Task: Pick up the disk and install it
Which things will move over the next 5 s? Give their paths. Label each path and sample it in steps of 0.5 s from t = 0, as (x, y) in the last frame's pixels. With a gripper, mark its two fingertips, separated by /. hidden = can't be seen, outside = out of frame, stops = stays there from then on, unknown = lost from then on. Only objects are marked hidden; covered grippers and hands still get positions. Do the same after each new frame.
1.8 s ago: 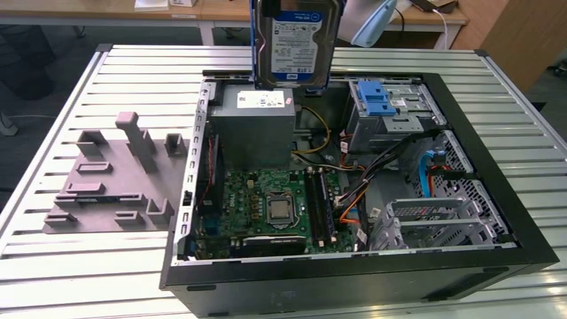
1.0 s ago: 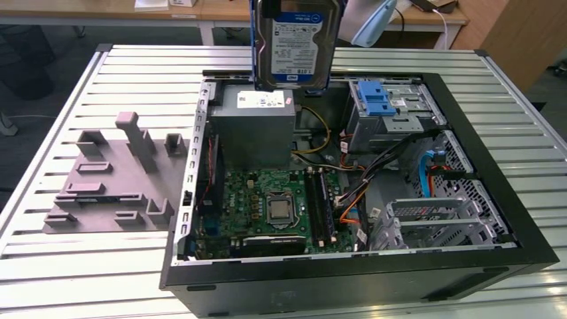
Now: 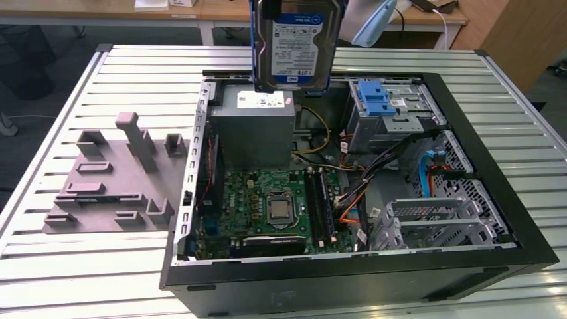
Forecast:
hard drive in blue caddy: (296, 43) (296, 44) (296, 45) (297, 47) (297, 48) (297, 49) (298, 50) (299, 51) stops
gripper: (272, 8)/(272, 19) (272, 9)/(273, 20) (272, 10)/(273, 21) (272, 11)/(273, 23) (272, 13)/(273, 24) (273, 14)/(273, 25) (273, 15)/(273, 27) (273, 17)/(273, 28) stops

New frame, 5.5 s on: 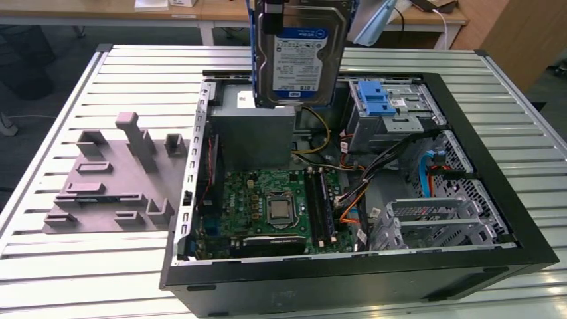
hard drive in blue caddy: (300, 56) (304, 57) (308, 58) (312, 59) (316, 59) (318, 60) (321, 60) (324, 62) (328, 63) (331, 64) (333, 65)
gripper: (273, 21)/(274, 33) (275, 22)/(276, 35) (280, 23)/(281, 36) (285, 24)/(286, 36) (289, 25)/(290, 37) (290, 25)/(291, 38) (294, 26)/(295, 39) (300, 27)/(301, 39) (303, 27)/(305, 40) (305, 30)/(306, 42) (306, 32)/(308, 45)

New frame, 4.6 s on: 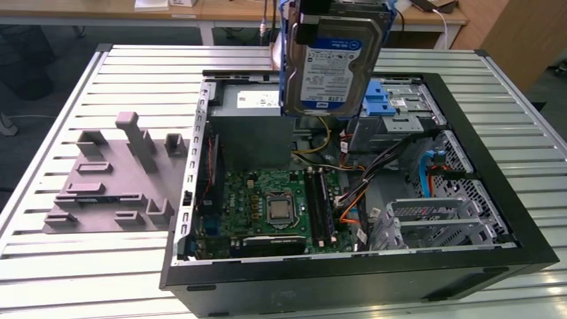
hard drive in blue caddy: (331, 64) (334, 66) (337, 67) (340, 68) (341, 68) (341, 68) (342, 71) (345, 76) (352, 84) (358, 92) (364, 100)
gripper: (305, 30)/(306, 43) (307, 32)/(308, 45) (309, 34)/(310, 47) (312, 35)/(314, 48) (313, 35)/(314, 48) (313, 35)/(315, 48) (313, 36)/(315, 49) (315, 43)/(317, 57) (317, 50)/(319, 65) (330, 52)/(333, 67) (338, 58)/(341, 73)

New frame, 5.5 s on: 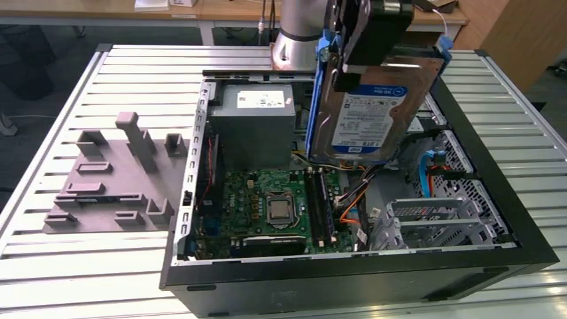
hard drive in blue caddy: (370, 108) (378, 123) (386, 134) (397, 140) (408, 146) (419, 151) (430, 156) (443, 159) (456, 162) (465, 163) (472, 166)
gripper: (341, 71)/(345, 88) (345, 87)/(349, 106) (354, 99)/(359, 118) (372, 104)/(378, 123) (386, 108)/(393, 128) (389, 118)/(396, 138) (402, 121)/(410, 142) (417, 124)/(426, 144) (431, 127)/(441, 147) (443, 130)/(453, 150) (450, 134)/(460, 154)

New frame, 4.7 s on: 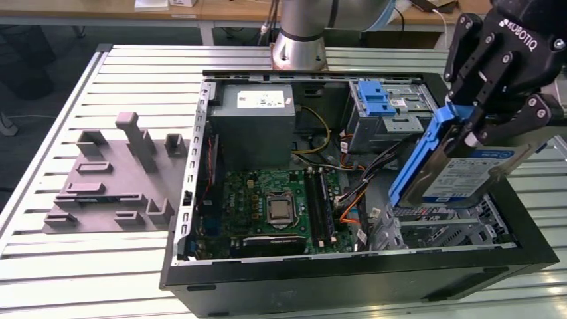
hard drive in blue caddy: (469, 164) (474, 168) (475, 172) (474, 174) (472, 176) (469, 179) (464, 184) (448, 200) (432, 216) (428, 220) (426, 221)
gripper: (445, 131)/(455, 151) (452, 136)/(462, 156) (453, 141)/(464, 162) (452, 143)/(463, 163) (451, 145)/(461, 165) (448, 148)/(459, 168) (445, 152)/(456, 172) (445, 152)/(455, 172) (444, 153)/(454, 175) (439, 156)/(451, 182) (438, 167)/(445, 182)

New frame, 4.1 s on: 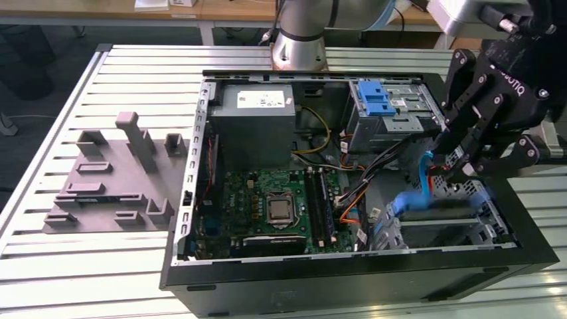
gripper: (442, 152)/(455, 178) (438, 157)/(450, 183) (437, 168)/(444, 182) (437, 180)/(437, 180) (433, 185)/(434, 185) (430, 190)/(430, 190) (427, 194)/(427, 194) (424, 197)/(425, 197) stops

